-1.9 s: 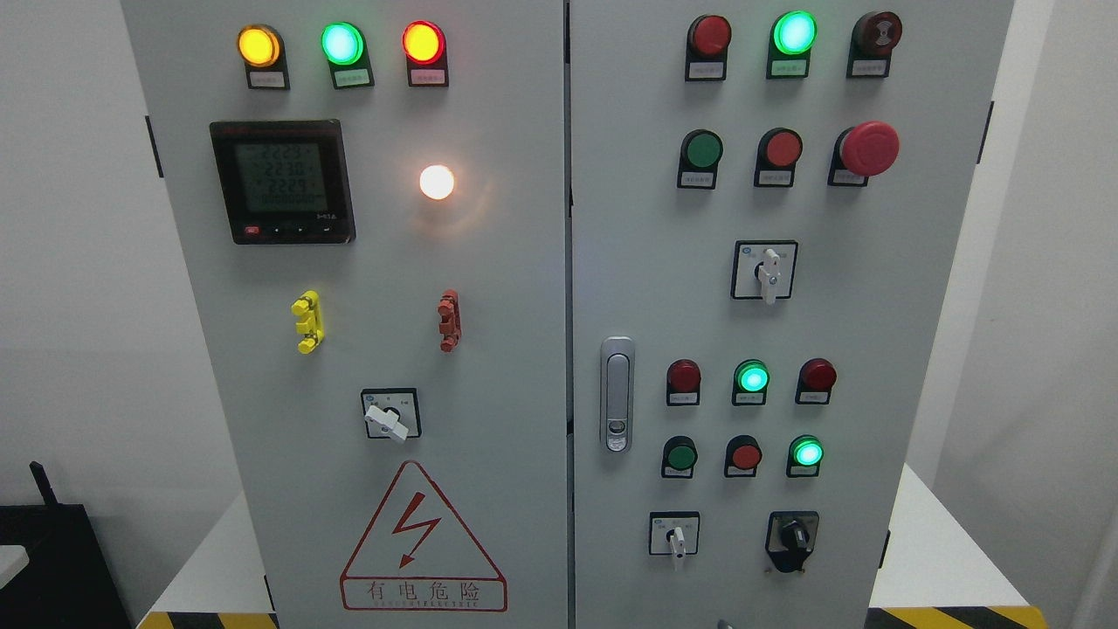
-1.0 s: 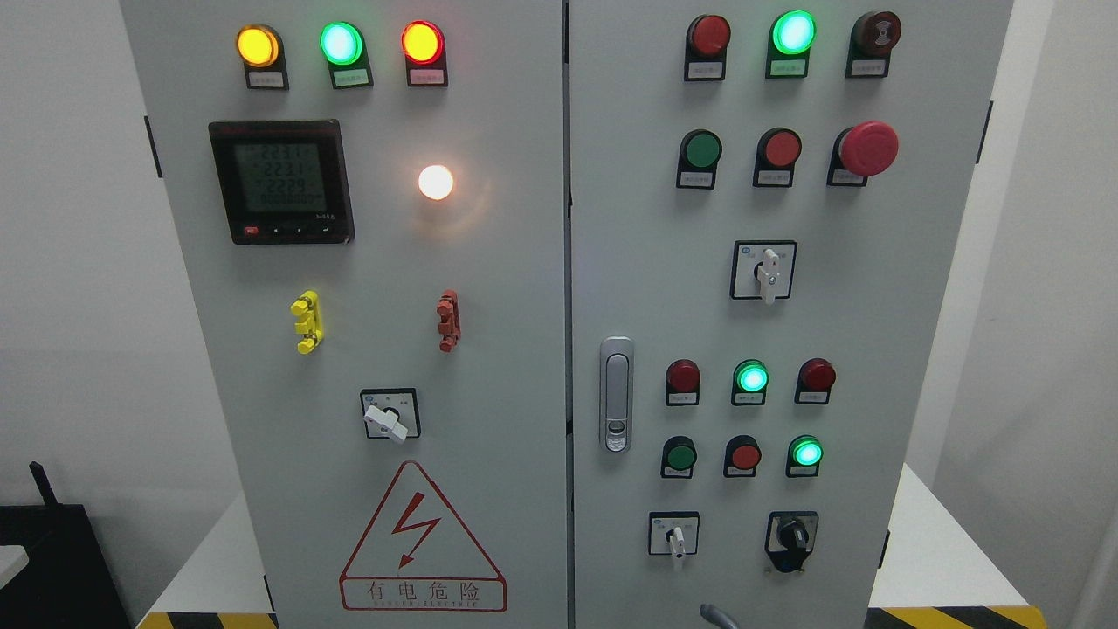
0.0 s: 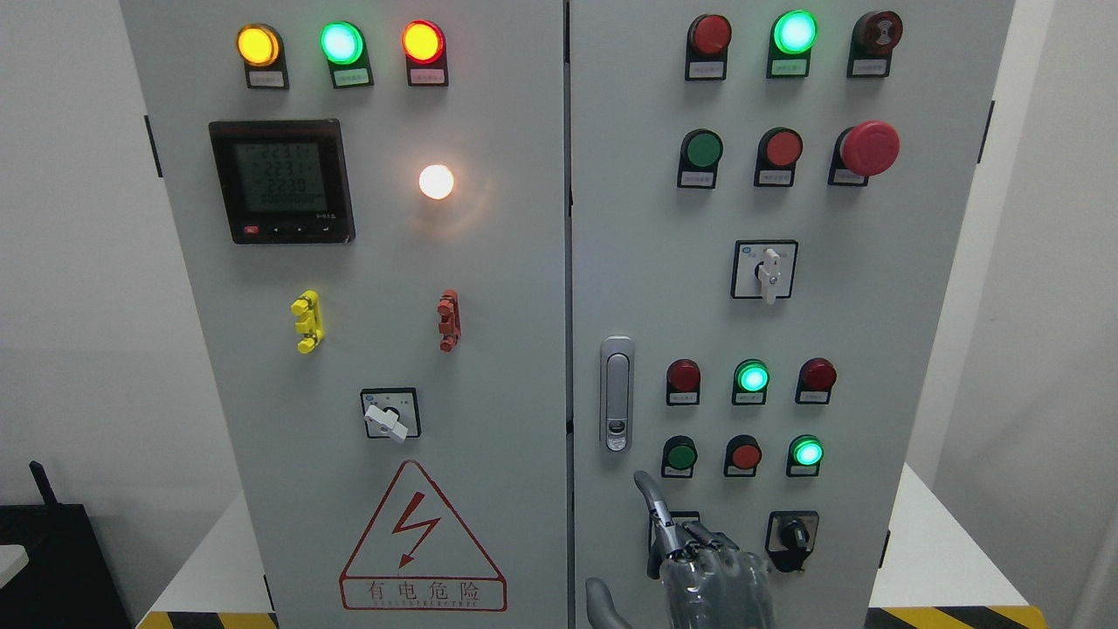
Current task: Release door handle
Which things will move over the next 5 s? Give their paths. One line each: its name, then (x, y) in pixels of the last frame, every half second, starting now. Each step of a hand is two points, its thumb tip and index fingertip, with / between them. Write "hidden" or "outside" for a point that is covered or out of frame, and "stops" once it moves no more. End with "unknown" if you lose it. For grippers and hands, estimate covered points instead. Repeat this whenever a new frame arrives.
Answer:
grey robot hand: (594, 584)/(639, 475) (580, 564)/(620, 460) (575, 544)/(613, 444) (578, 542)/(613, 444) (581, 541)/(615, 443) (582, 541)/(617, 442) (582, 542)/(618, 443) (582, 544)/(618, 444) (582, 544)/(617, 443) (585, 539)/(619, 439) (588, 535)/(623, 441)

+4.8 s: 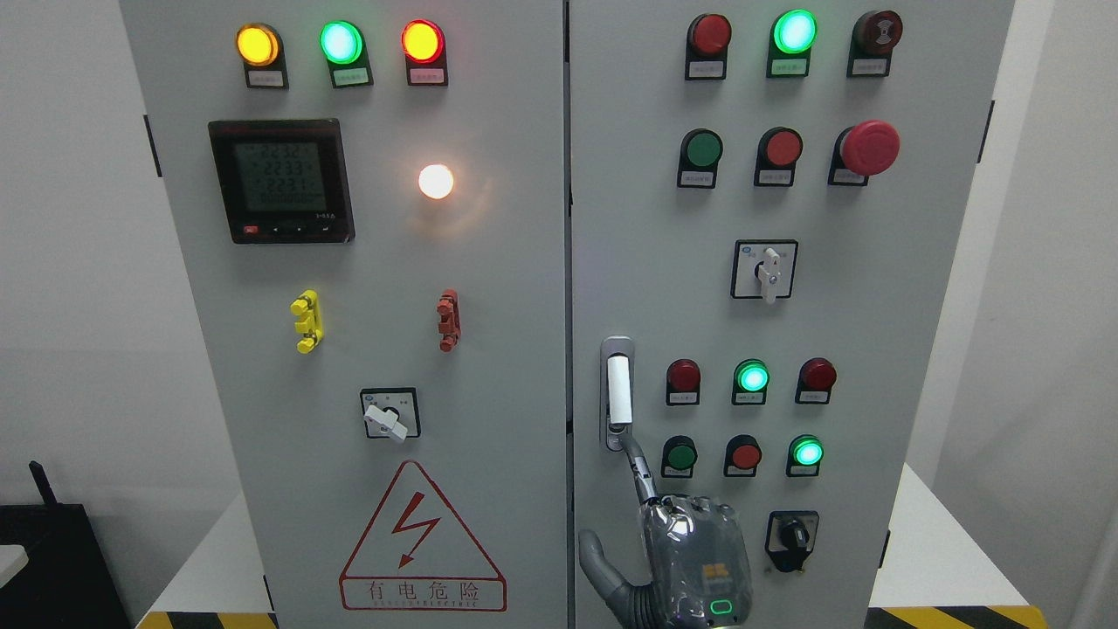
grey robot hand: (587, 533)/(624, 433) (590, 538)/(621, 455) (593, 537)/(624, 479) (595, 525)/(634, 505) (594, 504)/(645, 513) (594, 471)/(656, 491) (597, 448)/(656, 467) (593, 436)/(653, 455) (590, 428)/(649, 450) (597, 421)/(652, 446) (601, 421)/(653, 447)

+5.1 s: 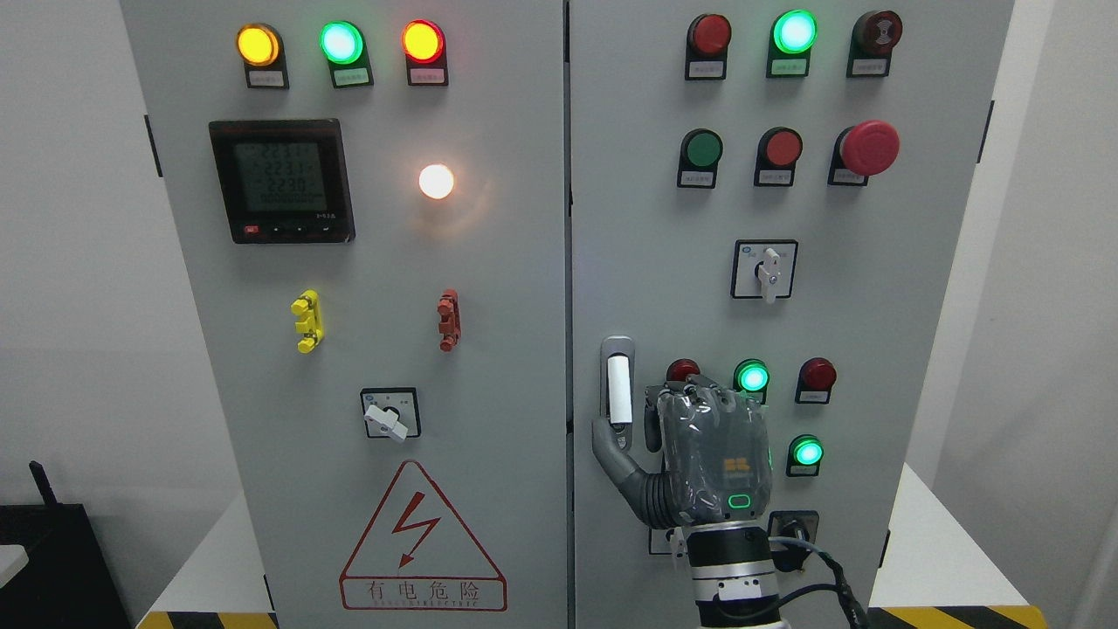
silver door handle: (620, 388) (620, 388) (622, 388) (626, 387) (630, 385) (636, 382) (638, 381) (640, 379) stops
grey robot hand: (601, 421)/(653, 447) (603, 421)/(655, 449) (606, 418)/(659, 449) (614, 416)/(666, 452) (623, 413)/(675, 452) (637, 407)/(686, 440) (642, 405)/(691, 439) (647, 403)/(696, 438) (650, 399)/(699, 434) (652, 396)/(701, 431) (654, 391)/(702, 428)

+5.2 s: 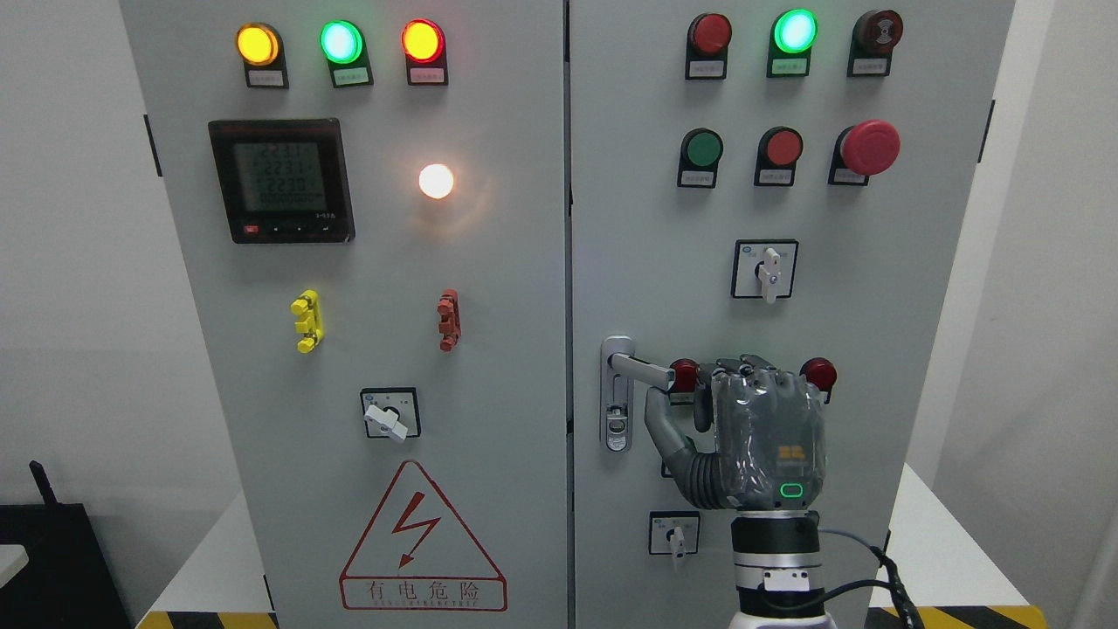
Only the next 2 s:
grey robot hand: (655, 390)/(702, 426) (652, 400)/(702, 439) (689, 438)/(734, 430) (727, 476)/(766, 421) (749, 500)/(786, 416)

